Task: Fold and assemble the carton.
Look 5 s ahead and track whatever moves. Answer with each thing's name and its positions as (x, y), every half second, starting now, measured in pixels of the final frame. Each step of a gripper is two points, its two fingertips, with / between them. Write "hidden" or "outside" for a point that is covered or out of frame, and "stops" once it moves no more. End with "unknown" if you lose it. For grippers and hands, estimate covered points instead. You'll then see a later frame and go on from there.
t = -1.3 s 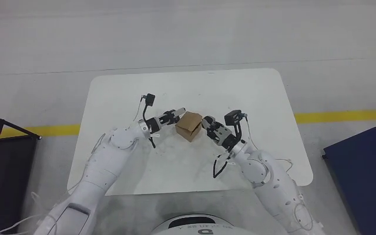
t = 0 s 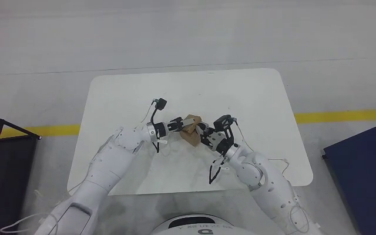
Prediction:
robot's right gripper: (194, 126)/(195, 126) (194, 128)/(198, 125) (192, 128)/(201, 122) (191, 128)/(205, 121) (191, 128)/(208, 120) (191, 128)/(210, 119) (194, 128)/(212, 120) (199, 125)/(219, 117) (208, 120)/(225, 116) (207, 126)/(223, 120) (203, 128)/(219, 121)

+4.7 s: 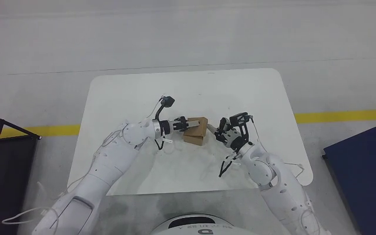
brown cardboard carton: (195, 131) (194, 132) (194, 132) (193, 132) (192, 132) (192, 133) (193, 133) (193, 132) (193, 132) (189, 131) (186, 131)
robot's left gripper: (185, 122)/(199, 123) (185, 122)/(200, 123) (185, 123)/(200, 125) (184, 124)/(200, 127) (185, 122)/(200, 125) (182, 124)/(199, 129) (184, 116)/(199, 119) (153, 100)/(166, 103) (150, 100)/(162, 104) stops
robot's right gripper: (206, 127)/(221, 120) (201, 129)/(217, 122) (201, 131)/(217, 123) (200, 131)/(216, 124) (200, 131)/(215, 124) (200, 131)/(217, 124) (208, 119)/(222, 115) (196, 121)/(196, 121) (192, 124)/(193, 124) (214, 125)/(214, 125) (224, 113)/(224, 113)

